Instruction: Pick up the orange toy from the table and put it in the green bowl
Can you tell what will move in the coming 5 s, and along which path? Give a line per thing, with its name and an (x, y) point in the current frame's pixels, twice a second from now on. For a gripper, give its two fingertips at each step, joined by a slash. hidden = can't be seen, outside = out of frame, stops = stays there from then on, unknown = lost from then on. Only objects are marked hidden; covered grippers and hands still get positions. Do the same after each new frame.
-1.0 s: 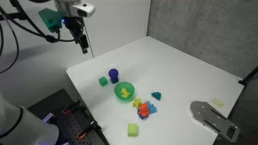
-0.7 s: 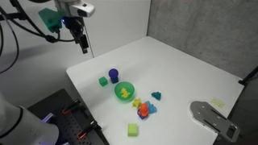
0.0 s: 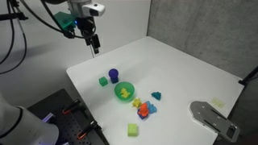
orange toy: (144, 110) (144, 110) (144, 110) (144, 110) (144, 110) (144, 110) (144, 110) (143, 110) (143, 111) (143, 108) (141, 91)
gripper: (96, 54)/(89, 46) (114, 60)/(106, 52) (131, 75)/(124, 66) (143, 94)/(136, 83) (148, 109)/(141, 97) (146, 113)/(139, 102) (146, 111)/(139, 100) (148, 110)/(141, 101) (148, 113)/(141, 106) (146, 109)/(143, 106) (142, 92)/(140, 90)

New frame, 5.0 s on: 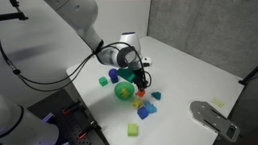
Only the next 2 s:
orange toy: (141, 91) (129, 83) (124, 89) (122, 91) (122, 91)
gripper: (142, 92)/(140, 90) (129, 83)/(126, 81) (128, 81)/(121, 77) (129, 71)/(120, 66) (126, 61)/(118, 55)

